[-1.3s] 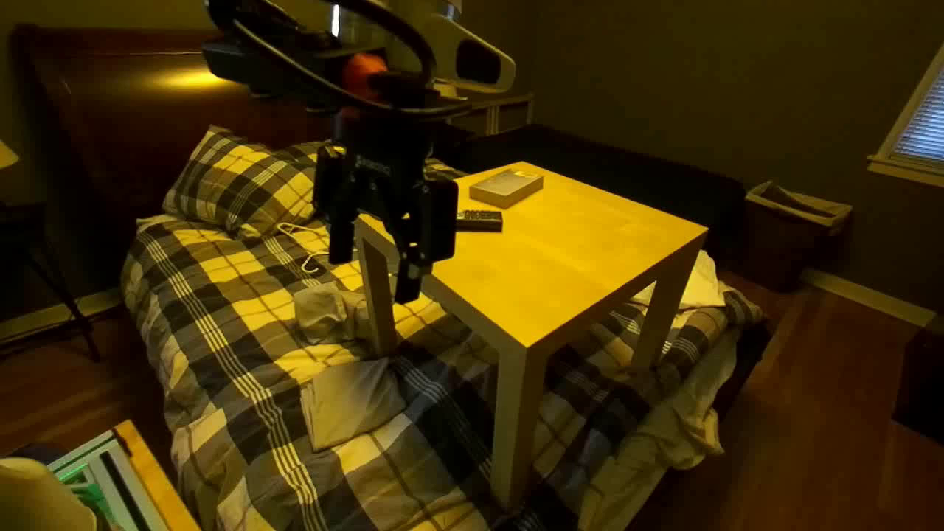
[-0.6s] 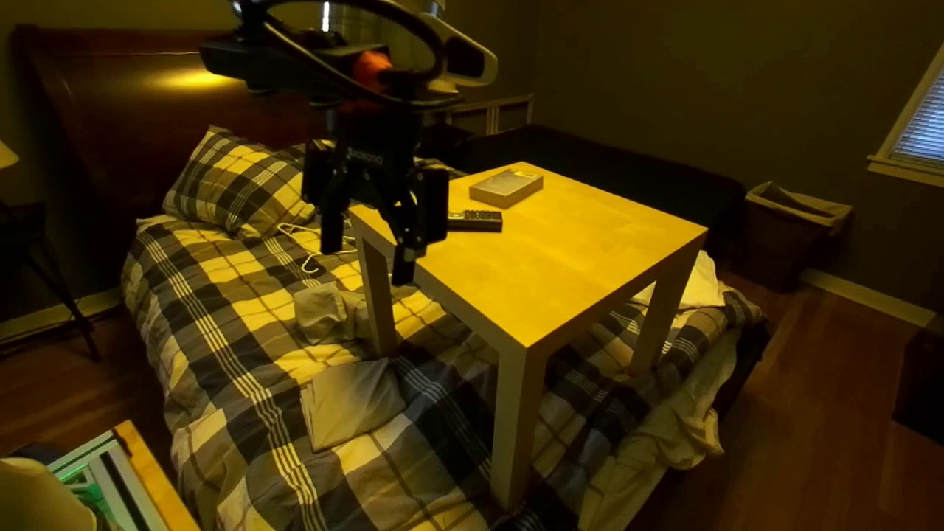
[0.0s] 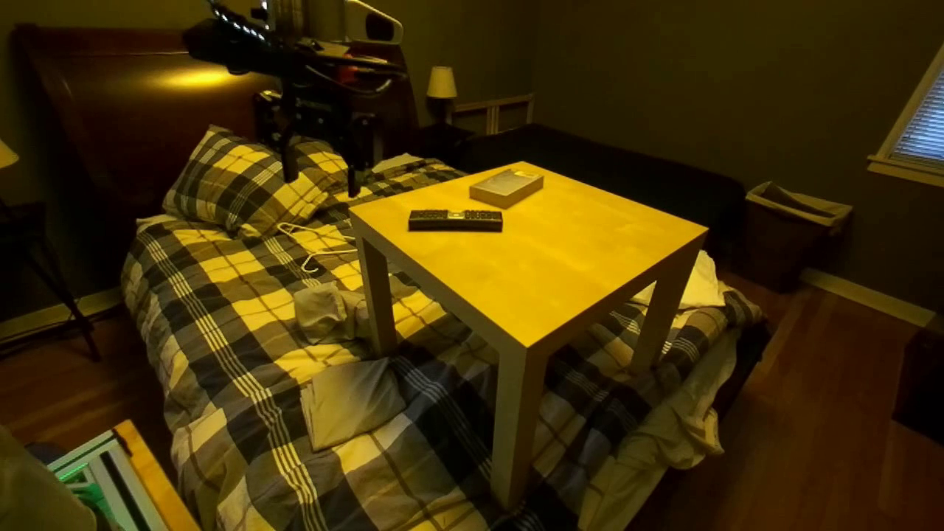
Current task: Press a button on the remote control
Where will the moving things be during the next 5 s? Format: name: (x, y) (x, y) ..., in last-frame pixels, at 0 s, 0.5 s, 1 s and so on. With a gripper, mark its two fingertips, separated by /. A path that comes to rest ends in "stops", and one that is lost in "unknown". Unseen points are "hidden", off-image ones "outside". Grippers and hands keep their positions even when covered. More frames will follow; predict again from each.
gripper: (356, 196)/(296, 183) (368, 163)/(350, 159) (399, 163)/(398, 163) (435, 178)/(434, 178) (455, 195)/(454, 195) (462, 203)/(462, 203) stops

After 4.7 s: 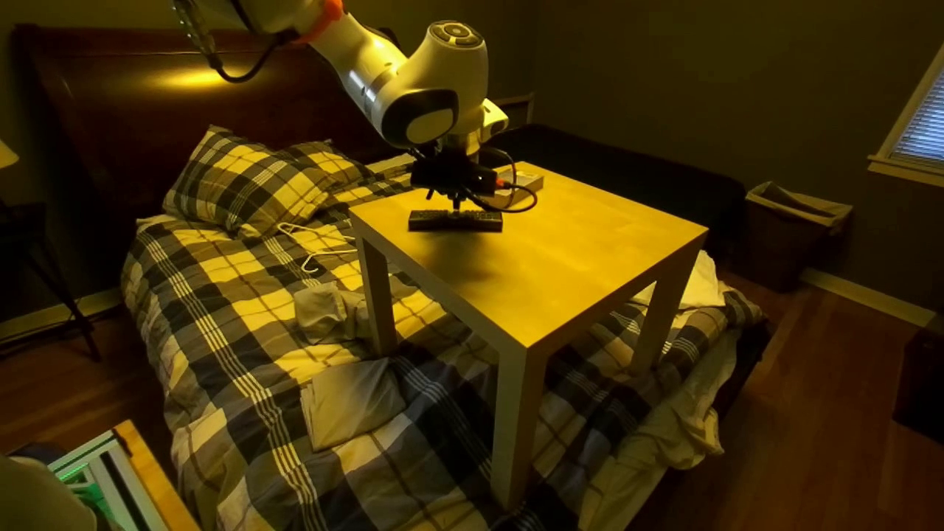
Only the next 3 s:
gripper: (458, 207)/(457, 207) (457, 208)/(457, 208) (459, 208)/(458, 208) (458, 209)/(458, 209) (458, 210)/(458, 210) (461, 192)/(461, 192) (501, 173)/(481, 172)

